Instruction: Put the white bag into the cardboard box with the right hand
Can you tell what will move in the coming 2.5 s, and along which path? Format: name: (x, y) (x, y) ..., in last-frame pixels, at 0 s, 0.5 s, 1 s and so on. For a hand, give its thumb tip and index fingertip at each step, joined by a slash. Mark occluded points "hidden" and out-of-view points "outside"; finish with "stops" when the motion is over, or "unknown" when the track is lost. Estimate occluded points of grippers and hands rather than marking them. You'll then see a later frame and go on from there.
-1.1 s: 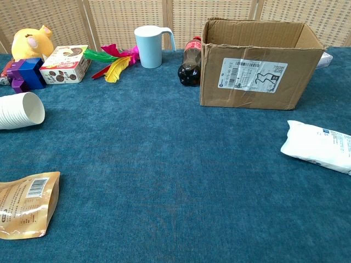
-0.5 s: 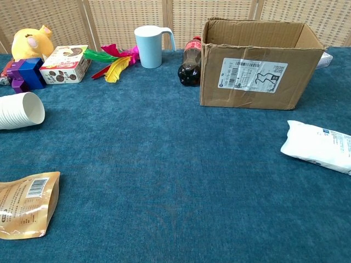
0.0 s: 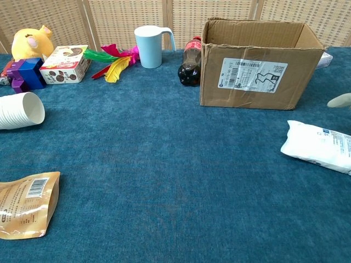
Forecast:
white plastic bag: (322, 148) (323, 146) (328, 111) (332, 5) (301, 4) (288, 16)
right robot hand: (350, 162)/(328, 105) (329, 163)/(306, 112) (331, 147)/(312, 114) outside outside (277, 27)/(268, 7)

